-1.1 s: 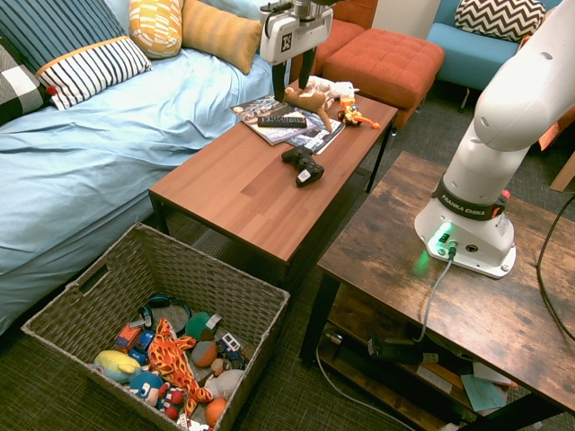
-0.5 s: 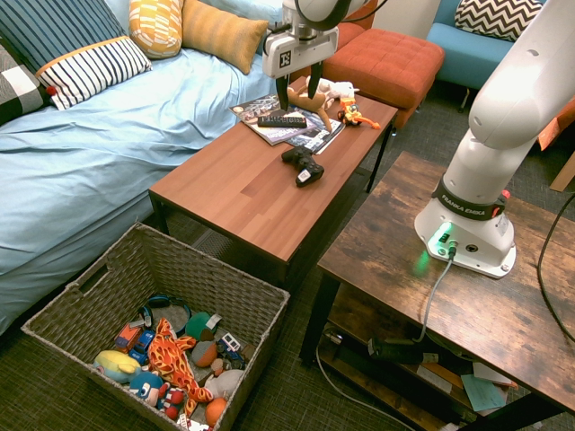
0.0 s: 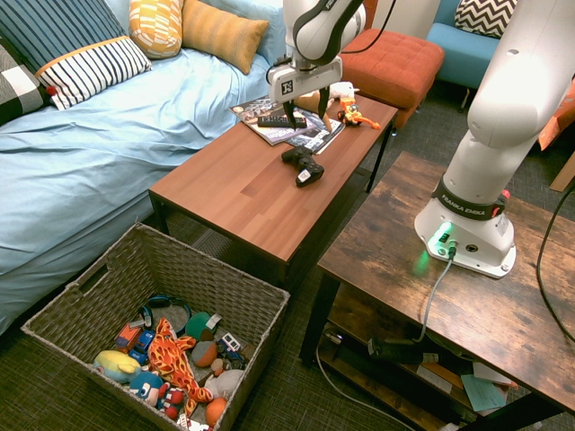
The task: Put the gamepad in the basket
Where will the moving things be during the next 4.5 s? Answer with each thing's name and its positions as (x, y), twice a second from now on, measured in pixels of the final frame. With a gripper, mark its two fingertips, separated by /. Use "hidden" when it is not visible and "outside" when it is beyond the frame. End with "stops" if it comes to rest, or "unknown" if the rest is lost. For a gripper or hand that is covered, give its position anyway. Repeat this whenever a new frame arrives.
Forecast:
black gamepad: (304, 165) (304, 165) (304, 165) (304, 165) (301, 164) (280, 158) (241, 146) (207, 184) (175, 255) (158, 293)
robot gripper: (294, 128)/(321, 119) (292, 149)/(319, 140) (290, 161)/(319, 155) (289, 167)/(318, 163) (289, 166)/(314, 164) (272, 161)/(291, 157) (234, 153)/(253, 144) (198, 190)/(217, 179) (164, 259)/(182, 246) (146, 296)/(163, 282)

